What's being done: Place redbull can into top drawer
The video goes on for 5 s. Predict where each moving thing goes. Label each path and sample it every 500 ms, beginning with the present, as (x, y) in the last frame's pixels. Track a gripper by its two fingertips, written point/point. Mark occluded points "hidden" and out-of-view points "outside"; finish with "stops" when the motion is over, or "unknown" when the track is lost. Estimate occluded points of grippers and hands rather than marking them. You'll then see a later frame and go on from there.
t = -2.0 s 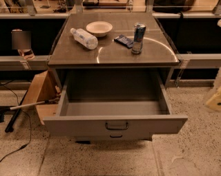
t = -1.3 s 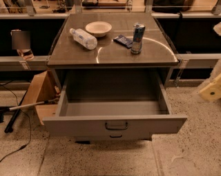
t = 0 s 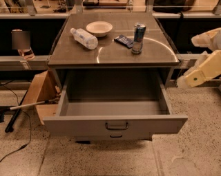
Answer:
robot gripper with yellow fingers: (180, 83)/(193, 41) (170, 76)/(189, 37) (160, 70)/(184, 34) (153, 65)/(179, 31) (148, 63)/(176, 32) (144, 60)/(172, 31) (140, 56)/(167, 30) (135, 52)/(161, 30) (133, 50)/(156, 29) (131, 48)/(150, 28) (129, 47)/(145, 29)

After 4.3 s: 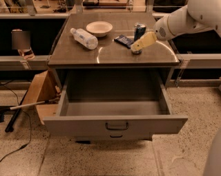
blue and silver Red Bull can: (138, 39) (138, 39) (138, 38) (137, 38) (135, 39) (134, 40) (134, 40) (137, 38) (142, 39) (149, 40) (156, 42)
robot gripper with yellow fingers: (132, 48)/(152, 29) (130, 47)/(147, 28) (127, 48)/(142, 29) (125, 47)/(138, 30) (128, 44)/(135, 35) (127, 44)/(133, 36) (127, 44)/(133, 36) (130, 43)/(136, 35) (135, 44)/(142, 35) (142, 46)/(149, 36) (149, 49)/(156, 37)

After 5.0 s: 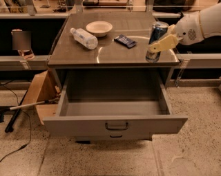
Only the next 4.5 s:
blue and silver Red Bull can: (156, 42) (157, 54) (156, 66) (154, 70) (153, 77) (152, 86) (152, 93) (151, 98) stops
robot gripper with yellow fingers: (149, 49)/(156, 37) (149, 61)/(156, 49) (147, 72)/(153, 61) (146, 76)/(152, 65) (145, 83)/(151, 73) (145, 91)/(151, 82) (144, 97)/(150, 89) (143, 101)/(150, 93) stops

